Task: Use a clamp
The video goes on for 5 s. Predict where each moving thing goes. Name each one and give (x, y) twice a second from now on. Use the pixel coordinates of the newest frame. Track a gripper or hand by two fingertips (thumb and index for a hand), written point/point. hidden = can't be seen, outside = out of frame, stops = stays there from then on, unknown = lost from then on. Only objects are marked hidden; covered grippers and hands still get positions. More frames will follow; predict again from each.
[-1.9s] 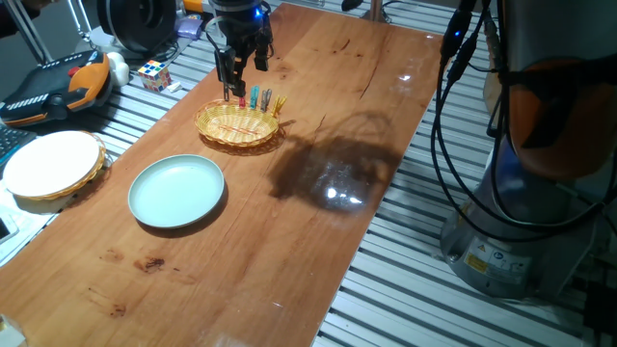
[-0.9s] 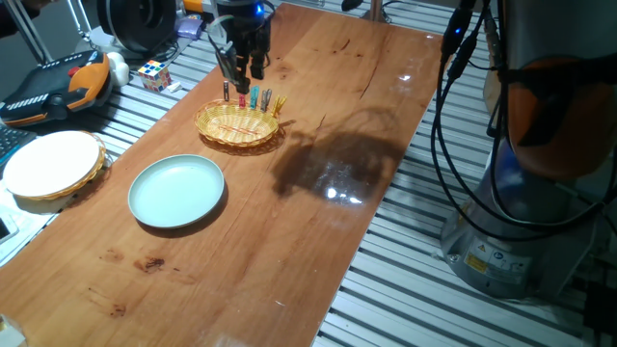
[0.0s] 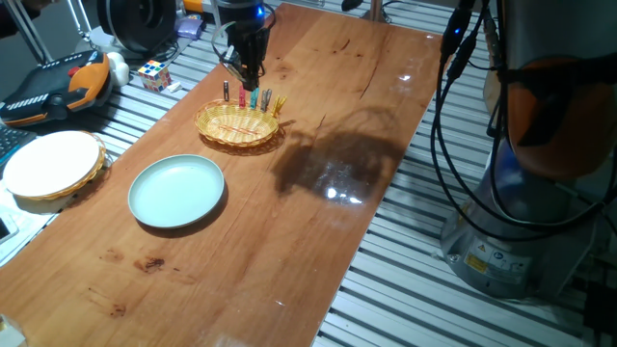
yellow clothespin: (279, 105) (279, 105) (279, 105) (279, 105) (279, 105) (255, 107) (249, 98) stops
oval wicker basket: (237, 124) (237, 124) (237, 124) (237, 124) (237, 124) (215, 122) (208, 117) stops
human hand: outside outside outside (75, 97)/(82, 94) (185, 114)/(202, 113) (176, 114)/(183, 123) (172, 115)/(179, 124) outside outside outside outside
gripper: (250, 86)/(250, 86) (249, 88)/(249, 88) (249, 89)/(249, 89) (251, 88)/(251, 88) (251, 89)/(251, 89) (248, 88)/(248, 88) (244, 88)/(244, 88) (244, 90)/(244, 90) (254, 93)/(254, 93) (264, 99)/(264, 99) (265, 98)/(265, 98)

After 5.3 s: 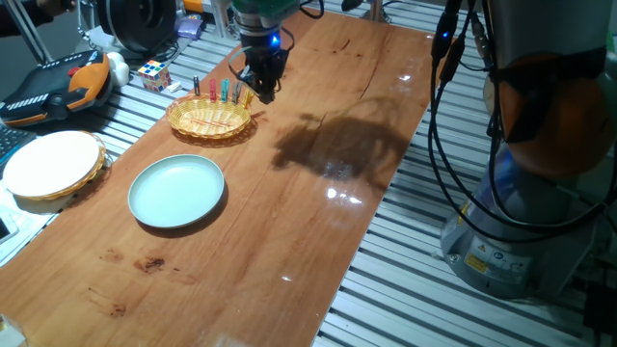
gripper: (266, 98)/(266, 98) (264, 99)/(264, 99) (260, 99)/(260, 99) (259, 99)/(259, 99) (259, 99)/(259, 99) (255, 100)/(255, 100) (246, 94)/(246, 94) (243, 92)/(243, 92) (246, 88)/(246, 88) (248, 88)/(248, 88) (245, 90)/(256, 87)

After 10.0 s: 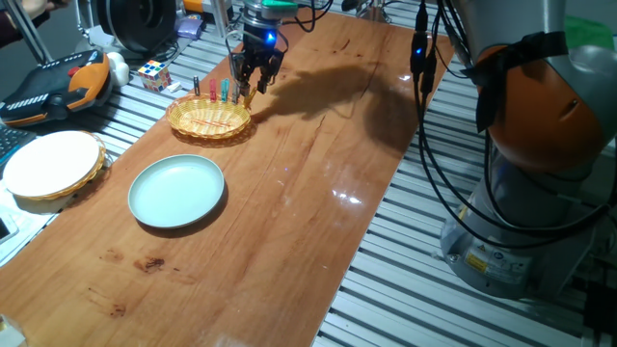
yellow clothespin: (249, 98) (249, 98) (249, 98) (249, 98) (249, 98) (248, 94) (237, 92) (226, 96) (220, 107) (218, 113) (217, 115)
gripper: (244, 93)/(260, 90) (244, 93)/(258, 91) (245, 93)/(258, 92) (248, 93)/(255, 93) (250, 92)/(253, 92) (250, 84)/(252, 84) (240, 79)/(242, 78) (227, 88)/(229, 87) (219, 104)/(221, 102) stops

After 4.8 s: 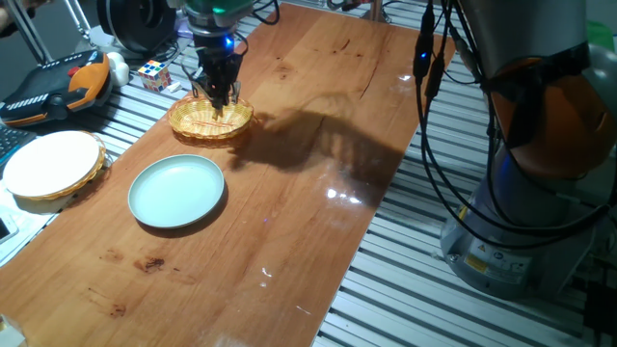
yellow clothespin: (218, 113) (216, 118) (204, 140) (206, 149) (207, 154) stops
gripper: (218, 105)/(221, 103) (215, 111)/(217, 110) (205, 132)/(207, 130) (205, 139)/(207, 138) (207, 144)/(209, 143) (207, 149)/(209, 148) (207, 152)/(210, 150) (208, 152)/(210, 151) (205, 154)/(212, 150) (204, 154)/(213, 149) (196, 151)/(220, 138)

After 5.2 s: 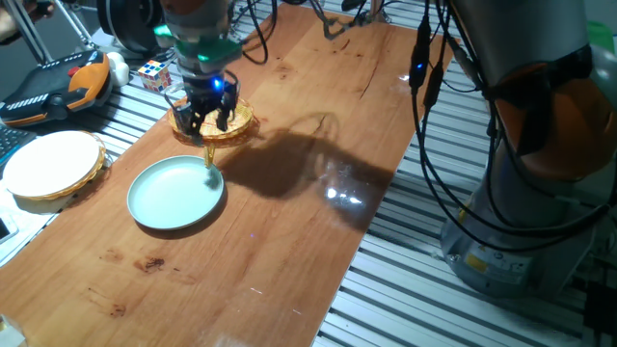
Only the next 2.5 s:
gripper: (195, 146)/(221, 131) (212, 118)/(221, 112) (226, 95)/(226, 95) (231, 89)/(231, 89) (230, 84)/(231, 84) (231, 83)/(231, 83)

